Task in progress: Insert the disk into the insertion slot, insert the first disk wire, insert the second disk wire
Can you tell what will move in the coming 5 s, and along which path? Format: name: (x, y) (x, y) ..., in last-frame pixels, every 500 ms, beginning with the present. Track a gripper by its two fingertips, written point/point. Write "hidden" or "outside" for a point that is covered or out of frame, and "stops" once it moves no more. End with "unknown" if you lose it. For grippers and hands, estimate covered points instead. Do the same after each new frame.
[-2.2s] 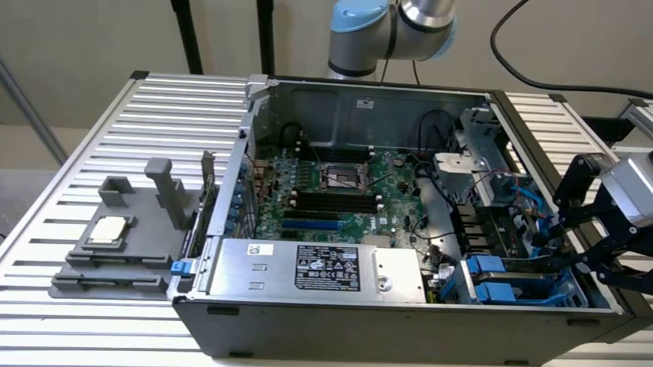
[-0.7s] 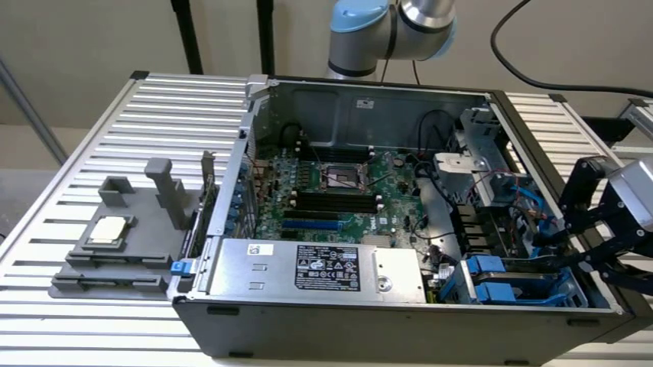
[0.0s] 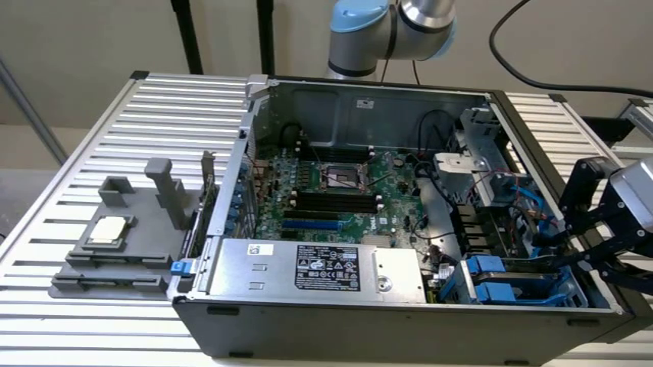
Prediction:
gripper: (559, 242)/(570, 260) (559, 243)/(569, 259) (562, 247)/(566, 254) (559, 248)/(563, 254) (548, 251)/(551, 257) (539, 251)/(543, 257) (537, 252)/(541, 258) (540, 252)/(543, 258) (542, 252)/(545, 258) stops

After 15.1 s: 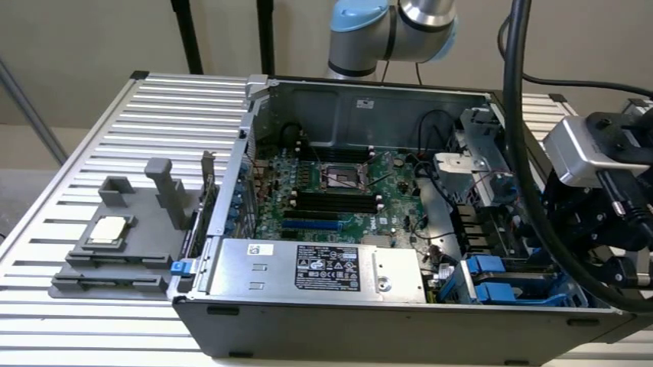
gripper: (544, 244)/(549, 257) (539, 244)/(544, 257) (539, 244)/(544, 257) (539, 244)/(544, 257) (539, 244)/(544, 257) (538, 244)/(543, 257) (533, 243)/(538, 256) (538, 232)/(543, 245) (538, 227)/(543, 240) (532, 217)/(536, 229) (531, 217)/(536, 229)

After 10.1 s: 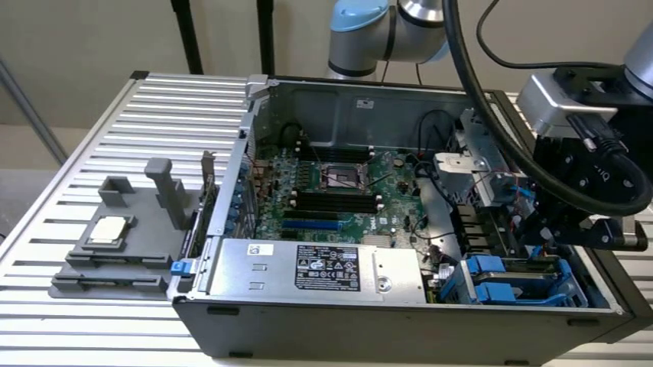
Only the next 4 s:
gripper: (536, 232)/(539, 238) (533, 235)/(535, 241) (531, 241)/(533, 246) (530, 247)/(532, 252) (529, 249)/(532, 254) stops

